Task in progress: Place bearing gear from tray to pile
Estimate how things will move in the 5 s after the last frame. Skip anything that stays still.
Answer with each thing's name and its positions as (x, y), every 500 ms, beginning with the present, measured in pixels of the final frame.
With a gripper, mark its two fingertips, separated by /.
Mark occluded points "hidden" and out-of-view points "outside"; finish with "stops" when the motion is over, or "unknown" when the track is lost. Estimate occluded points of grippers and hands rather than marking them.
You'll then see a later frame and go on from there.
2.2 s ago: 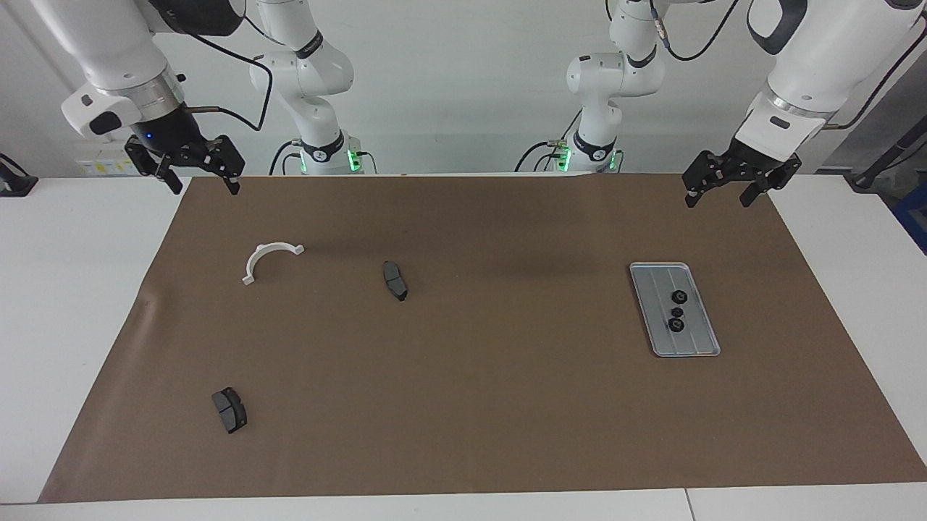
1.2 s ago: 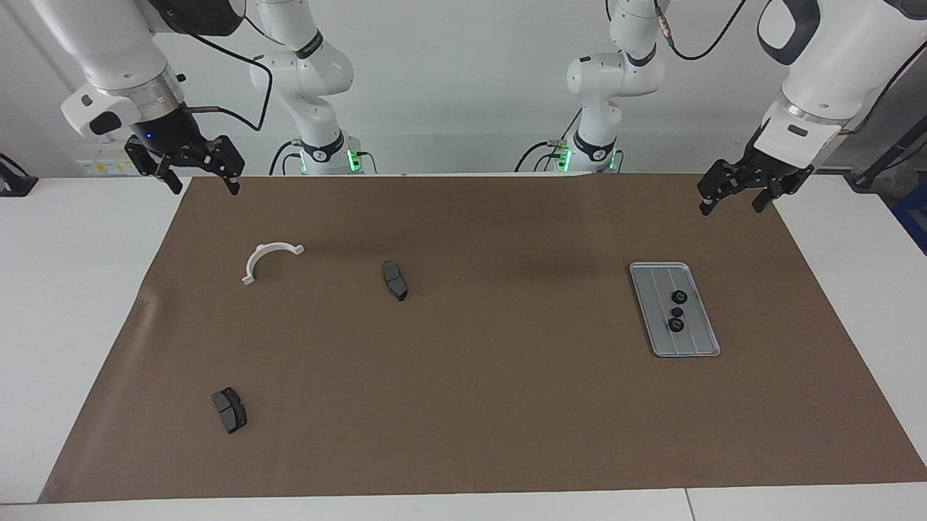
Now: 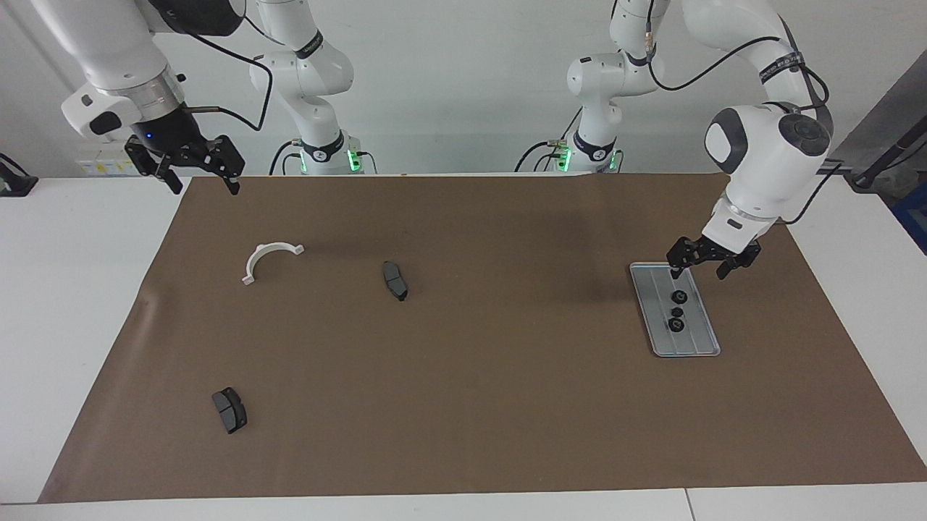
robot's left gripper: (677, 276)/(719, 276) (667, 285)/(708, 286) (672, 295)/(708, 297) (668, 300)/(700, 303) (665, 299)/(695, 302) (665, 297)/(693, 302) (673, 295)/(699, 301) (670, 295)/(693, 301) stops

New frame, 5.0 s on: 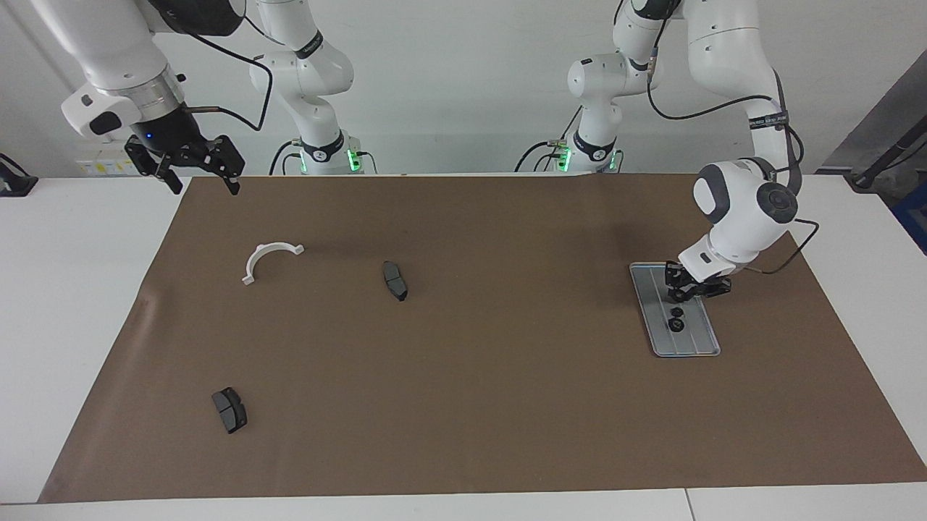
black bearing gear: (679, 297) (641, 293) (564, 286) (498, 285) (465, 297) (463, 299) (465, 307) stops
robot's left gripper: (672, 294)/(686, 299) (633, 295)/(648, 297) (556, 287)/(570, 286) (484, 287)/(499, 285) (456, 299)/(471, 296) (449, 295)/(472, 292) (484, 305)/(515, 300) (585, 307)/(618, 310) (653, 318)/(684, 327) (678, 321)/(704, 334) (675, 321)/(700, 333)
robot's right gripper: (180, 190)/(233, 191) (180, 190)/(233, 191) (173, 189)/(226, 190) (167, 188)/(220, 190) (172, 199)/(225, 201) (202, 243)/(255, 242) (264, 278)/(313, 279) (366, 298)/(411, 298) (431, 303)/(472, 301) (445, 306)/(483, 303) (451, 307)/(474, 305)

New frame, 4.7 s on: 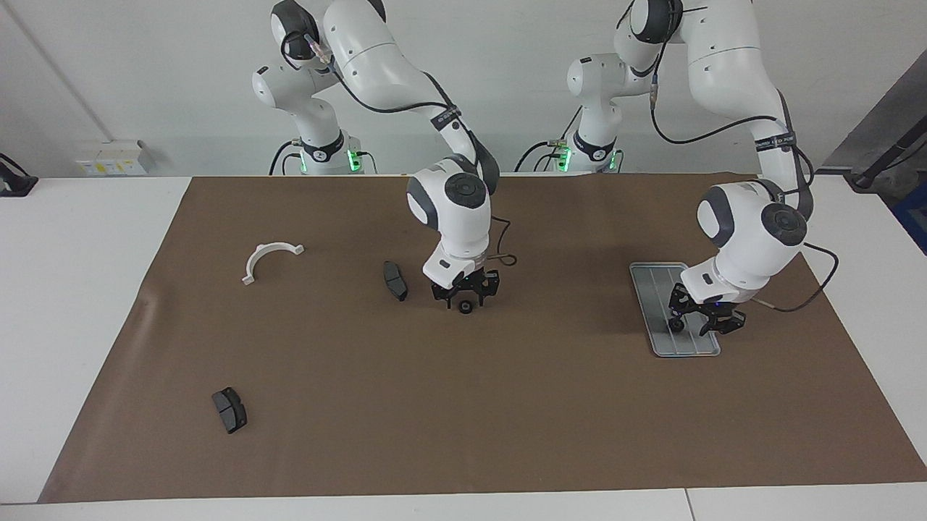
black bearing gear: (465, 307) (465, 307) (465, 307) (462, 307) (355, 312) (269, 335) (264, 345) stops
black bearing gear: (676, 324) (676, 324) (676, 324) (676, 324) (676, 324) (648, 316) (561, 298) (499, 285) (489, 295) (482, 301) (482, 301)
robot's left gripper: (677, 321)/(702, 333) (672, 322)/(697, 334) (667, 323)/(691, 334) (671, 325)/(686, 332) (671, 325)/(686, 332) (643, 318)/(658, 323) (549, 304)/(565, 304) (487, 284)/(502, 283) (470, 284)/(488, 282) (482, 292)/(509, 288) (590, 312)/(614, 313)
robot's right gripper: (449, 307)/(480, 304) (451, 307)/(475, 305) (458, 306)/(472, 305) (454, 305)/(468, 304) (350, 307)/(366, 306) (262, 331)/(277, 329) (253, 347)/(268, 346) (241, 348)/(279, 344) (236, 321)/(282, 315) (296, 305)/(341, 302) (401, 289)/(443, 285)

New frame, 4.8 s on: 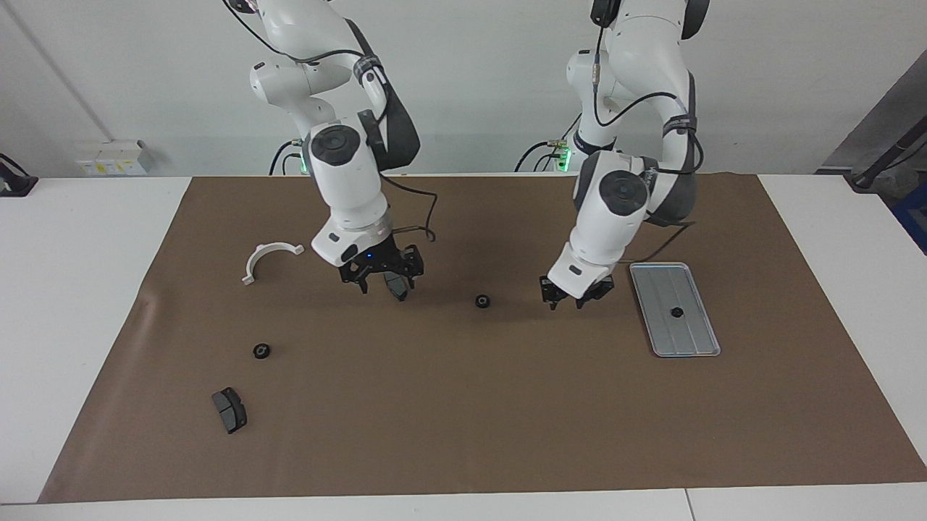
black bearing gear: (482, 301) (482, 301) (482, 301) (482, 301) (482, 301) (482, 301) (473, 301) (412, 301) (309, 307) (287, 311) (293, 311)
small black bearing gear: (676, 311) (676, 311) (676, 311) (676, 311) (676, 311) (676, 311) (676, 311) (676, 311) (676, 311) (674, 311) (640, 303)
robot's left gripper: (553, 307)/(578, 306) (646, 314)/(670, 318) (665, 316)/(688, 323) (671, 315)/(694, 323) (673, 311)/(695, 320) (674, 311)/(692, 318) (671, 310)/(688, 318) (671, 310)/(685, 316) (673, 310)/(683, 315) (676, 311)/(686, 315) (640, 306)/(651, 308)
robot's right gripper: (368, 291)/(411, 287) (445, 288)/(486, 286) (463, 303)/(502, 303) (465, 300)/(500, 300) (470, 302)/(494, 302) (473, 304)/(493, 304) (475, 304)/(489, 304) (398, 300)/(414, 301) (294, 311)/(310, 309) (279, 313)/(294, 311) (278, 313)/(305, 310)

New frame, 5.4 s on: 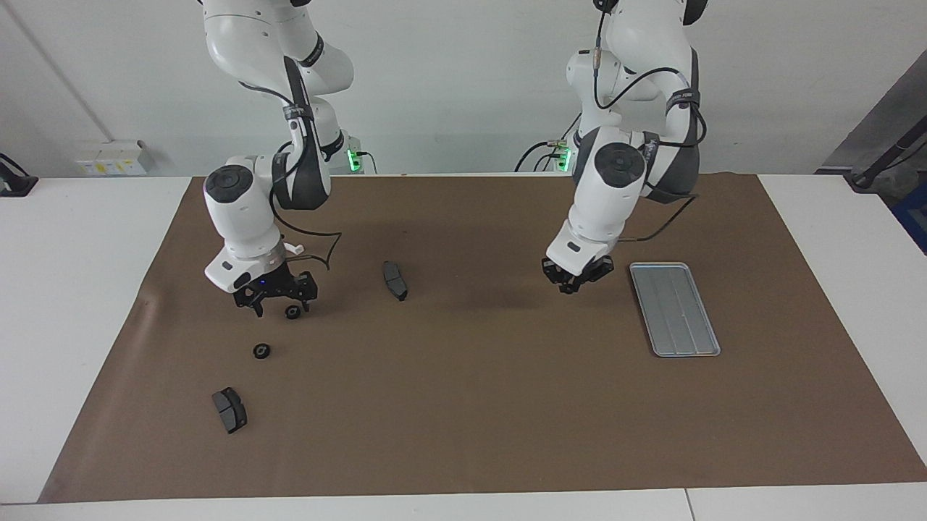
small black bearing gear: (566, 288) (507, 272) (486, 290) (497, 291) (497, 291) (497, 291) (497, 291) (497, 291) (497, 291) (497, 291) (482, 292)
robot's left gripper: (563, 290)/(574, 289) (498, 267)/(509, 267) (470, 262)/(499, 261) (527, 277)/(560, 274) (641, 256)/(679, 256) (712, 196)/(758, 193) (731, 166)/(783, 163) (707, 181)/(757, 182) (702, 190)/(750, 191) stops
robot's right gripper: (262, 314)/(305, 309) (248, 302)/(295, 300) (289, 284)/(336, 284) (346, 280)/(391, 279) (431, 282)/(472, 281) (472, 290)/(510, 291) (483, 297)/(508, 297) (485, 293)/(510, 293) (485, 294)/(507, 293) (490, 294)/(501, 294) (488, 294)/(497, 294)

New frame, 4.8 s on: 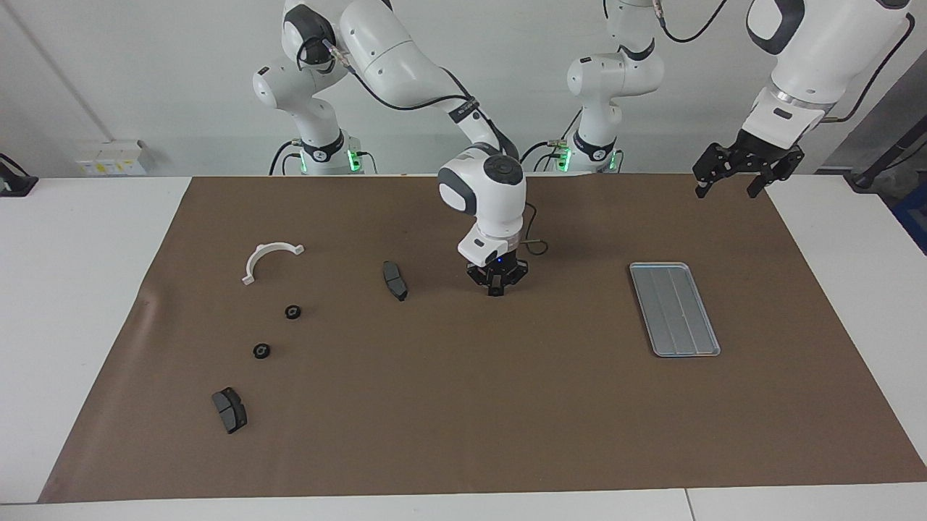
small black bearing gear: (497, 291) (453, 294) (327, 332) (306, 346) (296, 356) stops
robot's left gripper: (703, 193)/(751, 193) (702, 193)/(751, 193) (702, 193)/(751, 193) (702, 193)/(751, 193) (703, 193)/(751, 193) (709, 193)/(757, 192) (724, 192)/(770, 189) stops
robot's right gripper: (491, 294)/(500, 294) (449, 296)/(459, 297) (324, 333)/(335, 333) (283, 352)/(294, 352) (291, 357)/(301, 357) (276, 356)/(308, 355) (234, 305)/(282, 307) (212, 230)/(262, 233) (197, 197)/(250, 199) stops

